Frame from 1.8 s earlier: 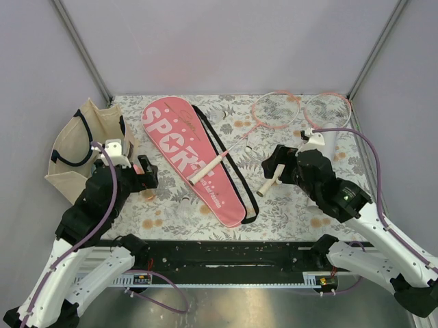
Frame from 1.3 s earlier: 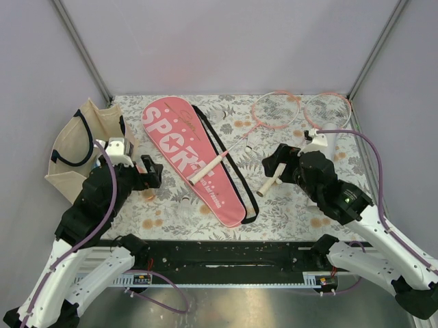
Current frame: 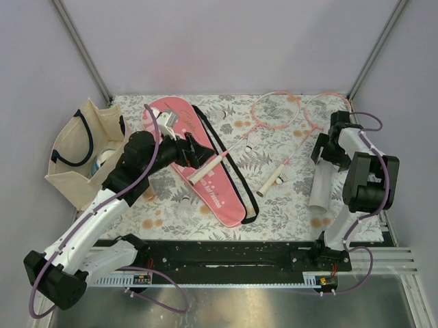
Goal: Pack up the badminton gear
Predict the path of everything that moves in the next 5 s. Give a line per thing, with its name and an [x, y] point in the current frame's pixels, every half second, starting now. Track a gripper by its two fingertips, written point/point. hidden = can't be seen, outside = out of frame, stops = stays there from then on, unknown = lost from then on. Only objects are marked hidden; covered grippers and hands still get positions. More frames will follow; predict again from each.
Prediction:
white shuttlecock tube: [324, 168] [320, 166] [295, 148] [266, 162] [252, 180] [251, 184] [250, 181] [259, 177] [287, 159] [302, 154] [313, 151]
robot's left gripper: [197, 145]/[214, 150] [203, 137]/[221, 142] [190, 138]/[209, 144] [193, 139]/[209, 146] [201, 139]/[213, 142] [213, 145]/[213, 145] [206, 141]/[206, 141] [198, 131]/[198, 131] [197, 136]/[197, 136] [238, 158]/[238, 158] [257, 166]/[259, 166]
robot's right gripper: [317, 163]/[338, 170] [318, 162]/[333, 167] [309, 139]/[326, 143] [250, 164]/[263, 155] [246, 192]/[254, 179] [247, 198]/[253, 184] [246, 192]/[252, 177] [252, 187]/[261, 173] [276, 161]/[294, 155] [304, 150]/[324, 151] [305, 152]/[324, 153]

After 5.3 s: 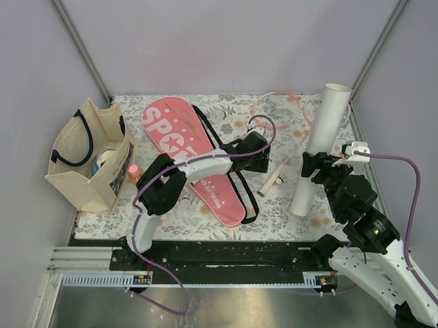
white shuttlecock tube: [320, 150] [295, 152] [274, 154] [273, 153] [267, 154] [239, 143] [221, 151] [222, 163] [225, 171] [225, 175] [225, 177]
white shuttlecock 1: [282, 178] hidden hidden hidden hidden hidden [282, 178] [282, 178] [282, 178] [286, 167] [292, 148]
robot's left gripper: [251, 165]/[266, 167] [247, 149]/[264, 162] [255, 175]/[264, 189] [263, 182]/[269, 191] [255, 180]/[261, 188] [225, 166]/[234, 173] [204, 173]/[213, 185] [206, 185]/[212, 199] [208, 190]/[213, 204] [208, 193]/[213, 207] [207, 197]/[212, 210]
robot's right gripper: [305, 152]/[324, 154] [283, 156]/[298, 157] [264, 157]/[272, 154] [264, 156]/[271, 152] [264, 158]/[273, 156] [263, 165]/[278, 164] [287, 162]/[302, 167] [285, 164]/[296, 171] [285, 167]/[293, 172] [288, 170]/[288, 170] [295, 146]/[295, 146]

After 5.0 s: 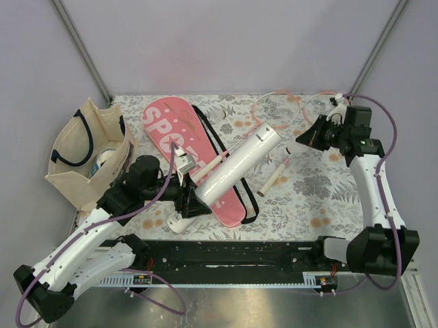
white shuttlecock tube: [224, 178] [224, 179] [225, 176] [227, 174] [228, 174] [227, 173] [223, 166] [192, 144] [153, 126] [137, 124] [139, 125]
white shuttlecock 1: [293, 146] [292, 127] [285, 134] [282, 135] hidden hidden hidden hidden hidden hidden hidden
robot's left gripper: [207, 197]/[212, 210] [205, 195]/[211, 209] [203, 187]/[209, 204] [203, 185]/[208, 203] [204, 184]/[210, 202] [203, 185]/[208, 202] [195, 180]/[204, 195] [168, 164]/[184, 176] [145, 156]/[164, 167] [138, 156]/[157, 166] [137, 157]/[156, 167]
robot's right gripper: [297, 140]/[297, 140] [301, 119]/[301, 119] [292, 129]/[292, 129] [283, 134]/[283, 134] [271, 144]/[271, 144] [269, 143]/[271, 144] [281, 126]/[284, 128] [273, 139]/[279, 143] [215, 187]/[224, 180] [192, 212]/[199, 199] [186, 205]/[190, 197]

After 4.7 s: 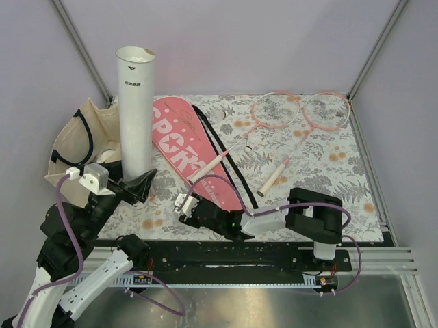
white shuttlecock tube: [136, 124] [141, 126] [157, 132] [196, 160] [212, 174] [213, 176] [216, 179] [219, 178] [219, 178] stops
white shuttlecock 2: [185, 205] [176, 210] [195, 181] [258, 132] [276, 122] [272, 150] hidden hidden hidden hidden hidden
robot's left gripper: [137, 156]/[156, 167] [139, 157]/[158, 167] [144, 160]/[163, 171] [172, 176]/[184, 194] [181, 183]/[190, 202] [184, 183]/[192, 203] [187, 184]/[194, 204] [189, 183]/[196, 202] [190, 184]/[197, 203] [190, 184]/[198, 204] [193, 186]/[200, 206]
robot's right gripper: [187, 212]/[193, 200] [188, 198]/[188, 198] [196, 182]/[196, 182] [267, 125]/[267, 125] [290, 115]/[290, 115] [277, 146]/[277, 146] [258, 154]/[258, 154] [255, 154]/[256, 153] [271, 147]/[279, 141] [267, 125]/[282, 122] [256, 120]/[268, 122]

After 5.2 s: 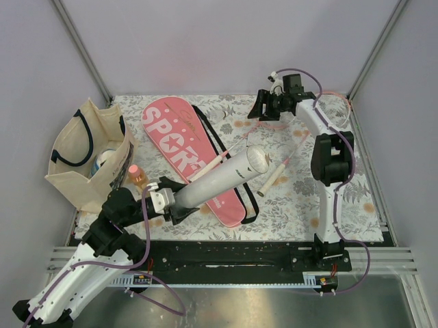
white shuttlecock tube: [216, 180] [219, 179] [219, 179] [220, 177] [223, 171] [223, 170] [223, 171] [222, 169] [220, 163] [218, 156] [233, 155]
white shuttlecock 3: [250, 144] [250, 144] [252, 141] [263, 128] [278, 124] [275, 129] hidden hidden hidden hidden hidden
robot's left gripper: [193, 187]/[200, 206] [195, 187]/[201, 206] [195, 187]/[202, 206] [195, 186]/[202, 204] [195, 185]/[203, 202] [193, 185]/[201, 202] [194, 185]/[202, 202] [195, 186]/[202, 203] [193, 185]/[201, 202] [200, 178]/[208, 194] [222, 178]/[229, 193]
robot's right gripper: [248, 118]/[259, 120] [246, 129]/[254, 131] [252, 142]/[252, 142] [263, 117]/[263, 117] [286, 115]/[286, 115] [273, 129]/[273, 129] [261, 139]/[261, 139] [252, 150]/[252, 149] [257, 140]/[264, 136] [273, 148]/[281, 136] [233, 151]/[238, 142]

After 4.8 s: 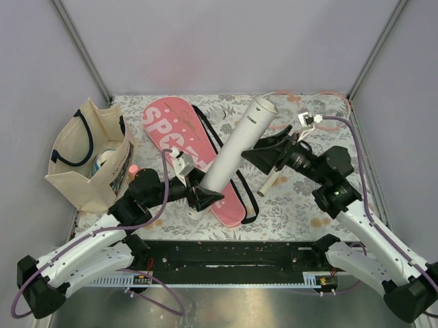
white shuttlecock tube: [232, 158] [236, 150] [249, 139] [271, 145] [288, 151] [284, 154] [286, 153] [293, 155] [293, 155] [285, 165] [277, 172]
white shuttlecock 4: [220, 115] [220, 115] [220, 115] [220, 115] [220, 115] [220, 115] [219, 113] [218, 102] [206, 102] [203, 125] [217, 148]
robot's left gripper: [217, 179]/[224, 194] [225, 173]/[233, 185] [215, 162]/[230, 178] [202, 137]/[222, 143] [204, 121]/[220, 119] [212, 117]/[223, 113] [217, 109]/[220, 106] [221, 107]/[221, 107] [206, 90]/[206, 90] [196, 117]/[196, 117] [211, 143]/[211, 143]
robot's right gripper: [243, 151]/[249, 142] [227, 146]/[230, 141] [239, 133]/[244, 131] [266, 134]/[275, 133] [274, 150]/[284, 145] [271, 153]/[281, 149] [272, 148]/[283, 145] [277, 151]/[289, 147] [282, 155]/[298, 148] [276, 173]/[288, 157] [272, 183]/[279, 164]

